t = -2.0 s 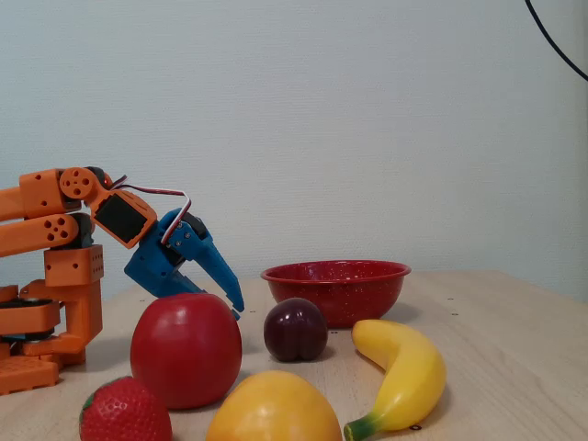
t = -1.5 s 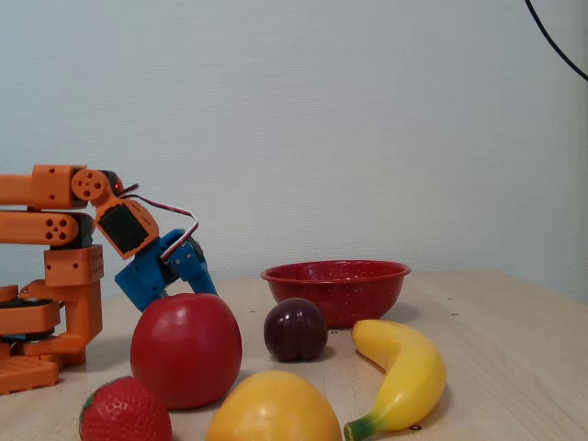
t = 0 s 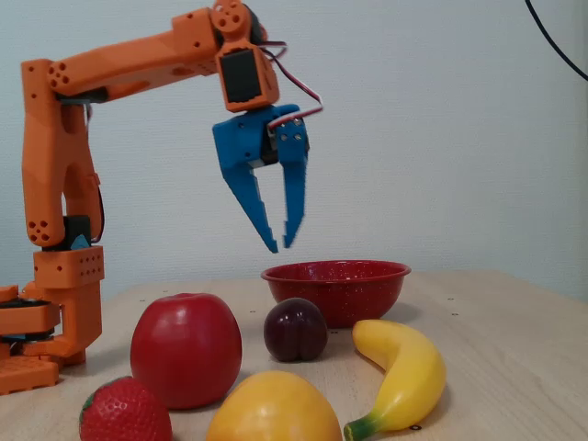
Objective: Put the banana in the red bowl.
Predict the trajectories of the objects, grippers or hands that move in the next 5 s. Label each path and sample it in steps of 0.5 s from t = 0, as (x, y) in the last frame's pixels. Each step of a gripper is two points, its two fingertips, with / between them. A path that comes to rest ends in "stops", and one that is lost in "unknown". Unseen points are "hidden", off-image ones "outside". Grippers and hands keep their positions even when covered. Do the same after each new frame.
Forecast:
yellow banana: (404, 373) (404, 373) (404, 373) (404, 373) (404, 373) (404, 373) (403, 374) (399, 375) (394, 348) (390, 312) (343, 168)
blue gripper: (276, 252)/(287, 247) (308, 294)/(382, 260) (338, 336)/(463, 278) (362, 374)/(488, 309) (379, 385)/(504, 314) (379, 385)/(494, 330) (379, 386)/(467, 359) (379, 385)/(446, 371) (374, 356)/(440, 346) (369, 319)/(437, 311) (323, 175)/(390, 165)

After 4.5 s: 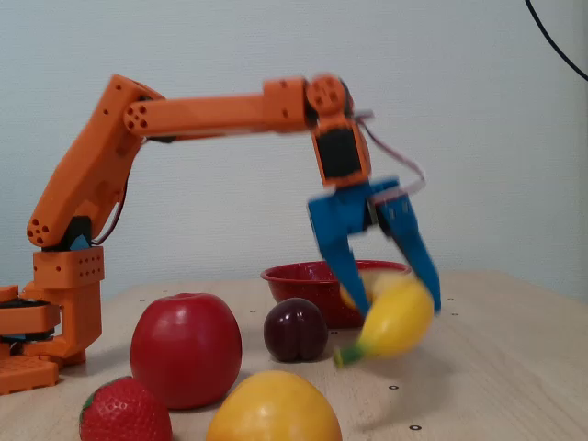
yellow banana: (390, 312) (343, 168) (319, 180) (314, 214) (318, 250) (330, 264) stops
blue gripper: (369, 319)/(437, 311) (323, 175)/(390, 165) (309, 193)/(353, 177) (311, 231)/(342, 210) (315, 262)/(345, 242) (323, 245)/(350, 228) (323, 189)/(330, 182) (296, 222)/(301, 213) (267, 292)/(270, 282) (253, 308)/(257, 298) (241, 317)/(246, 307)

